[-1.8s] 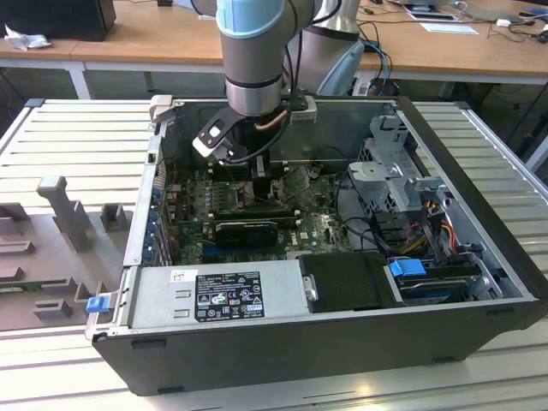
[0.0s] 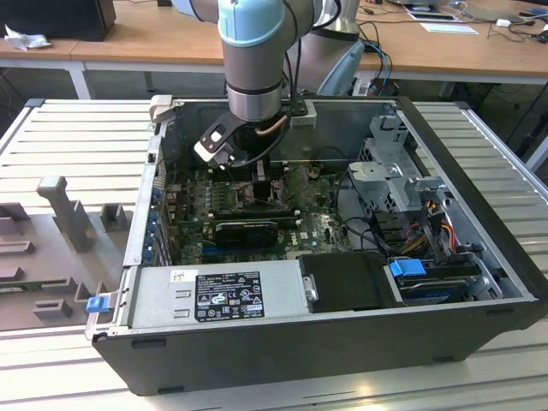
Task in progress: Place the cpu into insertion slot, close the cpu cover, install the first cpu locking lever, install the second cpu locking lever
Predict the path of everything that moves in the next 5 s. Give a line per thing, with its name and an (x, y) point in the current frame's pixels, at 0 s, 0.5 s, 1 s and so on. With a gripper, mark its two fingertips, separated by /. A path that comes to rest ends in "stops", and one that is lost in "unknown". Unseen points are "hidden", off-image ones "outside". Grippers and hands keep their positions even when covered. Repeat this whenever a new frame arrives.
gripper: (261, 205)/(259, 187) (261, 205)/(259, 188) (261, 206)/(259, 186) (261, 203)/(259, 184) (261, 198)/(260, 189) (261, 192)/(261, 192) (261, 191)/(261, 190) (263, 189)/(263, 189) (265, 183)/(265, 183) (267, 179)/(267, 178) (270, 178)/(270, 178)

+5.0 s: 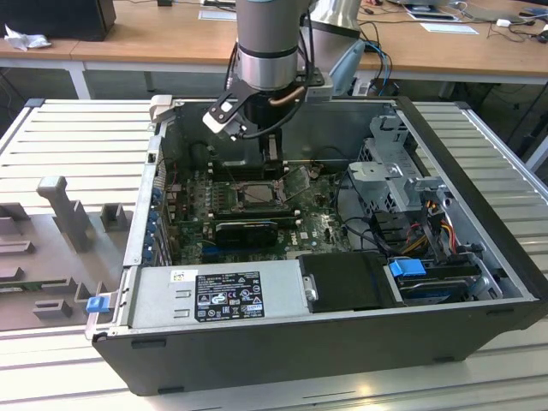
gripper: (270, 178)/(270, 178) (271, 171)/(271, 171) (276, 171)/(276, 171) (277, 171)/(277, 170) (279, 170)/(279, 170) (281, 170)/(281, 170) (284, 170)/(284, 170) (292, 170)/(292, 170) (295, 171)/(295, 171) (300, 171)/(300, 171) (309, 172)/(309, 171)

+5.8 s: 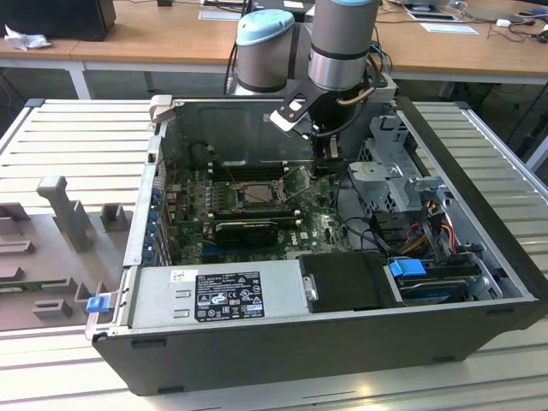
metal CPU socket cover: (294, 183) (291, 182) (289, 181) (287, 180) (284, 180) (282, 179) (281, 179) stops
gripper: (319, 175)/(319, 175) (315, 178)/(315, 178) (309, 178)/(309, 177) (303, 178)/(303, 177) (301, 178)/(301, 177) (300, 178)/(300, 177) (298, 178)/(298, 178) (296, 178)/(296, 178) (295, 178)/(295, 178) stops

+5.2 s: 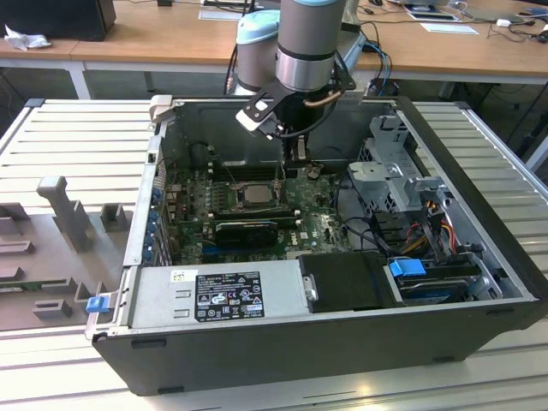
metal CPU socket cover: (277, 179) (273, 182) (269, 186) (265, 189) (261, 192) stops
gripper: (288, 177)/(288, 177) (285, 177)/(285, 177) (284, 177)/(284, 177) (283, 177)/(283, 177) (281, 177)/(281, 177) (278, 178)/(278, 177) (270, 178)/(270, 178) (263, 178)/(263, 178) (261, 178)/(260, 178) stops

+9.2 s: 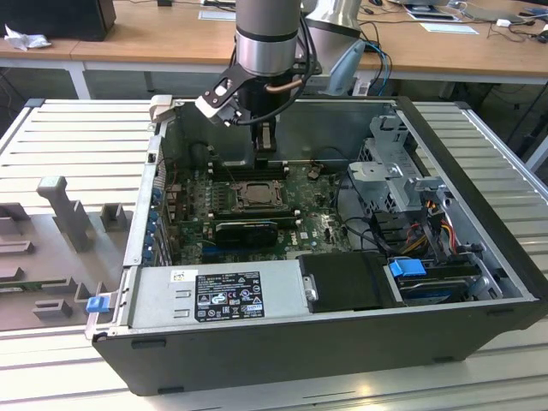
gripper: (261, 168)/(261, 168) (261, 166)/(261, 165) (261, 164)/(261, 164) (261, 164)/(261, 164) (261, 162)/(261, 162) (261, 160)/(261, 159) (261, 155)/(261, 155) stops

